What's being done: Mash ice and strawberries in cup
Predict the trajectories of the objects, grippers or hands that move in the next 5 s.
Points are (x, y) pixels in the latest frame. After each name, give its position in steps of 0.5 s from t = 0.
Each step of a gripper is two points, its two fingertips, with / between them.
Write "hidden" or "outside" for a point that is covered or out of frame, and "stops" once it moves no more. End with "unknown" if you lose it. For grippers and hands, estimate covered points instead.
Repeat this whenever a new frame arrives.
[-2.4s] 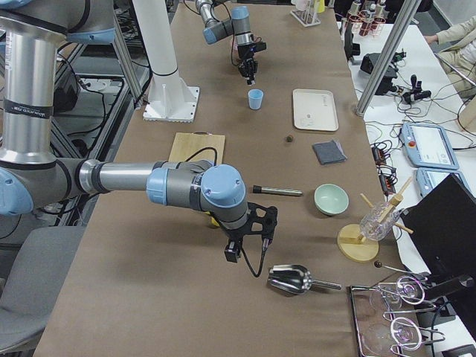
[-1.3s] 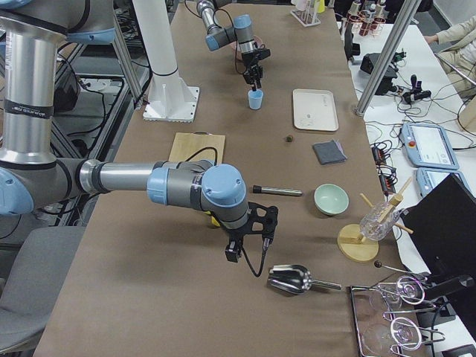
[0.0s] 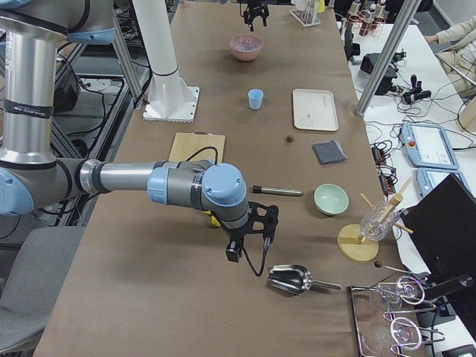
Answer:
robot's left gripper: (265, 31)/(253, 35) (258, 31)/(247, 36) (253, 32)/(242, 36) (252, 35)/(240, 38) (251, 36)/(240, 39) (250, 38)/(240, 41) (249, 39)/(239, 42) (248, 40)/(238, 42) stops

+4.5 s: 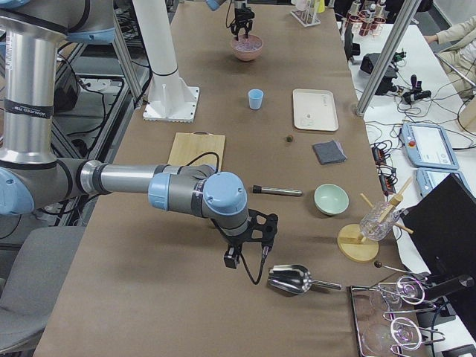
clear ice cube: (242, 41) (242, 41) (243, 41) (243, 40) (246, 42) (254, 51) (262, 60) (262, 71) (253, 84) (255, 87) (256, 89)
robot's left gripper: (247, 42)/(238, 44) (246, 43)/(239, 44) (246, 44)/(239, 45) (245, 45)/(241, 46) (247, 42)/(243, 43) (259, 45)/(255, 46) (272, 57)/(269, 58) (262, 78)/(258, 79) (256, 87)/(253, 89) (260, 89)/(257, 90) (260, 90)/(257, 93)
robot's right gripper: (245, 232)/(237, 261) (244, 232)/(236, 261) (243, 232)/(236, 261) (244, 232)/(236, 261) (245, 231)/(238, 260) (246, 229)/(238, 258) (247, 228)/(240, 257) (249, 225)/(243, 254) (251, 224)/(246, 253) stops

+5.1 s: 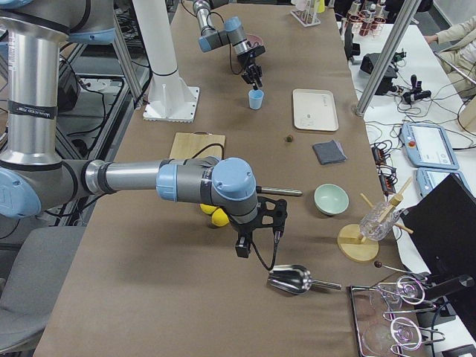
small strawberry: (289, 138) (289, 138) (289, 138) (289, 138) (289, 138) (289, 138) (289, 138) (292, 136) (295, 135) (295, 130) (285, 116)
robot's left gripper: (260, 90)/(257, 93) (264, 84)/(255, 90) (279, 57)/(273, 66) (297, 26)/(294, 35) (300, 20)/(298, 29) (301, 18)/(300, 28) (302, 17)/(300, 27) (302, 17)/(301, 26) stops
robot's right gripper: (253, 222)/(248, 251) (262, 214)/(259, 242) (294, 164)/(296, 187) (296, 123)/(301, 140) (292, 120)/(297, 135) (292, 126)/(298, 140) (293, 125)/(298, 139) (290, 131)/(295, 144) (289, 138)/(291, 144) (296, 127)/(298, 132) (289, 96)/(291, 101)

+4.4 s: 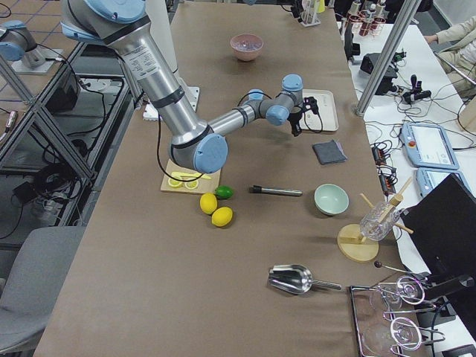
small strawberry: (297, 133) (287, 119) (277, 105) (267, 90) hidden hidden hidden hidden hidden hidden hidden
robot's left gripper: (302, 16)/(301, 25) (302, 13)/(301, 23) (299, 15)/(298, 25) (297, 15)/(297, 25) (297, 15)/(296, 25) (297, 14)/(297, 24) (297, 9)/(296, 20) (292, 4)/(292, 13) outside/(288, 8) stops
robot's right gripper: (294, 132)/(295, 137) (292, 100)/(294, 106) (273, 89)/(275, 94) (265, 87)/(267, 91) (261, 88)/(263, 93) (260, 86)/(264, 96) (269, 84)/(273, 97) (284, 104)/(287, 119) (291, 139)/(292, 155) (296, 169)/(296, 186) (296, 181)/(296, 198)

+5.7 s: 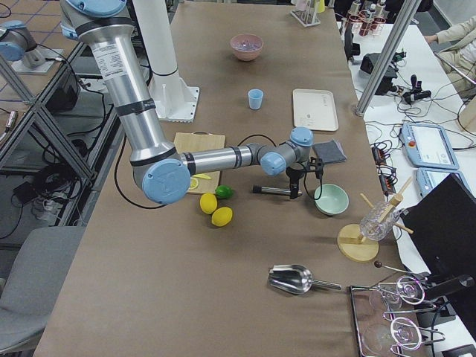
steel muddler with black tip: (277, 191) (277, 191) (277, 191) (277, 190) (277, 189) (277, 188) (277, 188) (278, 187) (282, 177) (294, 147) (293, 111)
robot's right gripper: (292, 182)/(292, 199) (290, 187)/(290, 200) (294, 188)/(295, 193) (302, 180)/(302, 180) (297, 183)/(297, 187) (295, 182)/(296, 193) (292, 185)/(293, 197) (291, 189)/(291, 196) (295, 182)/(296, 188) (311, 152)/(312, 158) (311, 102)/(313, 107)

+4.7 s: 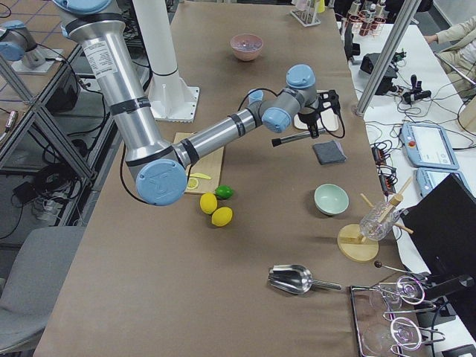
steel muddler with black tip: (298, 137) (290, 97) (273, 73) (268, 68) (266, 67) (265, 67) (266, 69) (269, 73) (270, 76) (267, 77) (265, 81)
robot's left gripper: outside/(291, 6) outside/(289, 6) outside/(287, 4) outside/(284, 3) outside/(277, 1) stops
robot's right gripper: (314, 133)/(315, 139) (306, 87)/(309, 93) (285, 62)/(288, 66) (271, 53)/(274, 57) (271, 56)/(275, 60) (271, 58)/(274, 62) (273, 56)/(277, 60) (277, 61)/(280, 65) (276, 64)/(279, 68) (273, 65)/(276, 69) (271, 69)/(274, 72)

